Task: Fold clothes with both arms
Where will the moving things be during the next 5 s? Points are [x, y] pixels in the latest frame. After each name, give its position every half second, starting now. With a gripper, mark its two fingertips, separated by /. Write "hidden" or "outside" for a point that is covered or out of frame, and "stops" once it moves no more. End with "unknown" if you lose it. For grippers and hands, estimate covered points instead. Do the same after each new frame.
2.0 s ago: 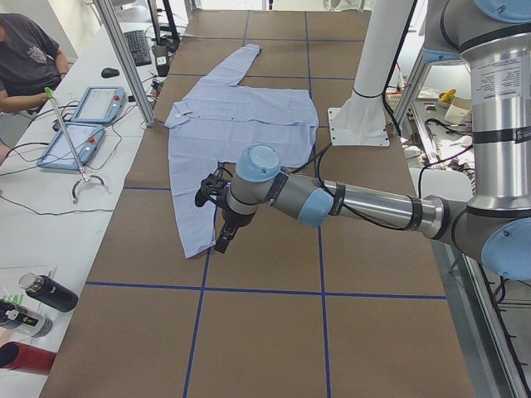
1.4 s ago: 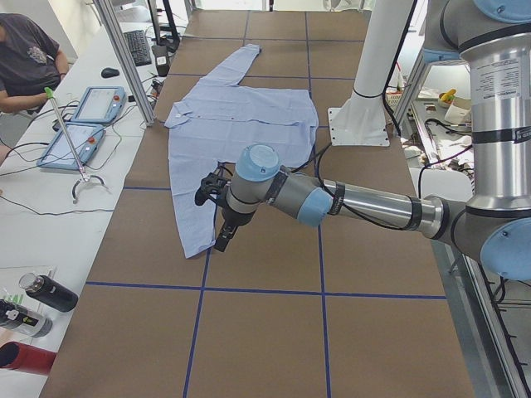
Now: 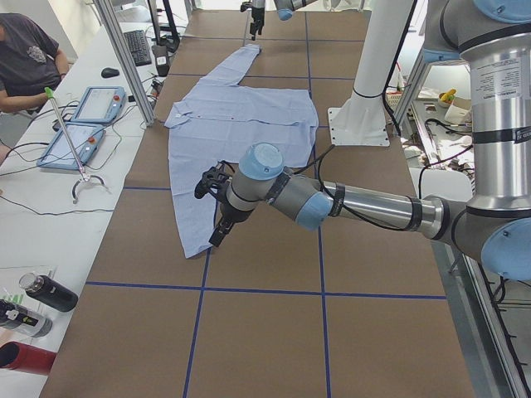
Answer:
robot's right gripper: [255, 40]/[260, 35] [255, 43]/[260, 38] [255, 46]/[261, 41] [255, 48]/[260, 45] [256, 48]/[260, 45] [257, 48]/[261, 45] [258, 47]/[260, 46] [255, 44]/[255, 44] [239, 50]/[239, 50] [228, 77]/[228, 77] [222, 102]/[222, 102]

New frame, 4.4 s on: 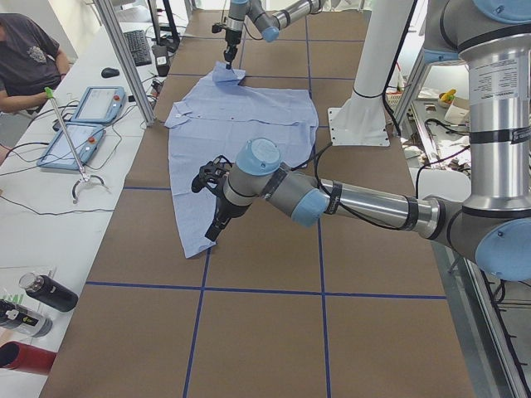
robot's left gripper: [211, 237]/[228, 213] [211, 237]/[227, 214] [211, 237]/[227, 214] [211, 237]/[227, 214] [202, 234]/[220, 213] [201, 229]/[211, 208] [208, 241]/[213, 220] [210, 251]/[215, 233] [209, 246]/[211, 238] [199, 216]/[200, 216] [191, 153]/[191, 153]
robot's right gripper: [229, 69]/[229, 69] [223, 98]/[223, 98] [217, 110]/[217, 110] [214, 112]/[214, 112] [210, 115]/[218, 112] [211, 103]/[224, 100] [217, 84]/[228, 82] [218, 78]/[229, 76] [218, 76]/[230, 73] [221, 73]/[233, 70] [225, 66]/[234, 62]

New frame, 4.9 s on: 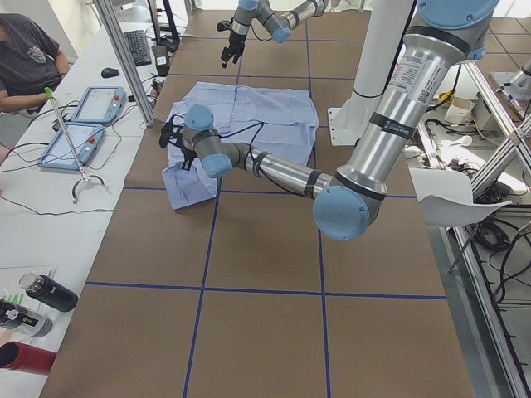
light blue long-sleeved shirt: [234, 133] [237, 130] [240, 127] stops
robot's left gripper: [189, 161]/[189, 160] [212, 105]/[212, 105] [220, 83]/[220, 82] [226, 82]/[226, 82] [228, 78]/[229, 67] [240, 78]/[242, 60] [246, 89]/[252, 70] [246, 91]/[252, 73] [247, 90]/[252, 72] stops
robot's right gripper: [225, 67]/[235, 63] [228, 55]/[235, 48] [232, 44]/[238, 36] [233, 43]/[239, 36] [233, 43]/[239, 35] [240, 45]/[249, 40] [263, 64]/[275, 62] [286, 83]/[299, 81] [296, 90]/[308, 87] stops

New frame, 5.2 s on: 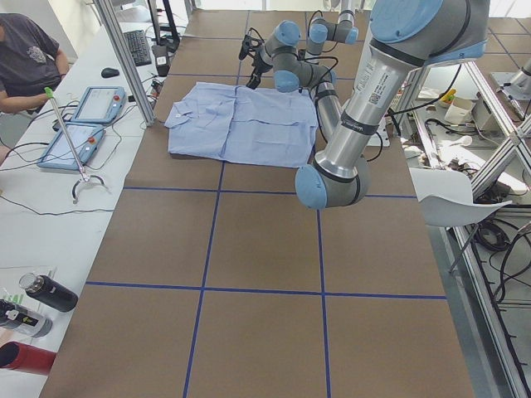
robot's left gripper: [248, 86]/[253, 67] [248, 86]/[253, 67] [248, 86]/[253, 67] [248, 85]/[253, 66] [249, 88]/[253, 69] [249, 87]/[254, 68] [249, 87]/[254, 68] [250, 91]/[255, 72] [272, 120]/[273, 100] [302, 138]/[299, 122] [308, 151]/[305, 138]
robot's right gripper: [301, 92]/[309, 90] [305, 92]/[305, 92] [307, 88]/[307, 88] [308, 88]/[308, 88] [305, 92]/[312, 89] [305, 92]/[312, 90] [308, 92]/[308, 91] [308, 89]/[308, 89] [310, 80]/[310, 80] stops

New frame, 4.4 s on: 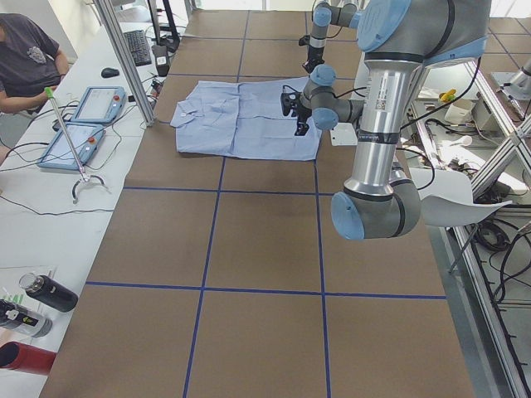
light blue long-sleeved shirt: [250, 119] [250, 119] [250, 119] [250, 119] [250, 119] [250, 119] [250, 119] [250, 118] [249, 117] [246, 115] [236, 117]
robot's left gripper: [296, 135]/[293, 118] [308, 149]/[304, 135] [309, 155]/[305, 144] [310, 158]/[307, 149] [312, 159]/[310, 151] [314, 160]/[312, 152] [315, 161]/[313, 154] [314, 159]/[314, 158] [319, 141]/[319, 141] [317, 120]/[317, 120] [278, 105]/[278, 105]
robot's right gripper: [311, 78]/[311, 78] [312, 79]/[312, 79] [312, 79]/[312, 79] [311, 79]/[312, 79] [311, 79]/[312, 79] [311, 79]/[312, 79] [311, 79]/[312, 79] [311, 79]/[312, 79] [310, 77]/[311, 77] [301, 66]/[301, 66] [277, 52]/[277, 52]

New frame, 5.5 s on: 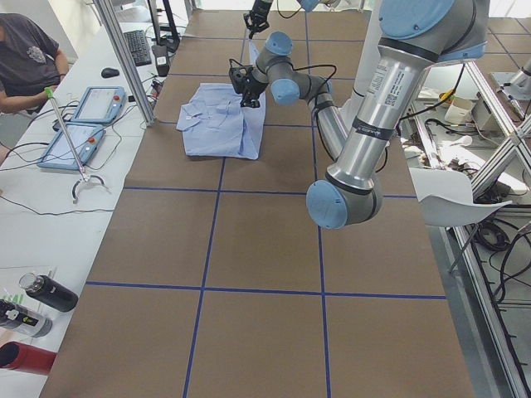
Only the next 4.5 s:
robot's left gripper: [243, 106]/[242, 106] [223, 112]/[223, 111] [201, 128]/[201, 127] [188, 137]/[187, 137] [186, 150]/[186, 149] [181, 157]/[179, 146] [190, 155]/[188, 136] [195, 153]/[194, 134] stops
robot's right gripper: [251, 39]/[251, 39] [229, 43]/[229, 43] [214, 61]/[214, 61] [211, 74]/[211, 74] [211, 80]/[212, 80] [203, 74]/[208, 76] [214, 76]/[225, 78] [241, 78]/[254, 80] [248, 83]/[261, 83] [247, 83]/[258, 84]

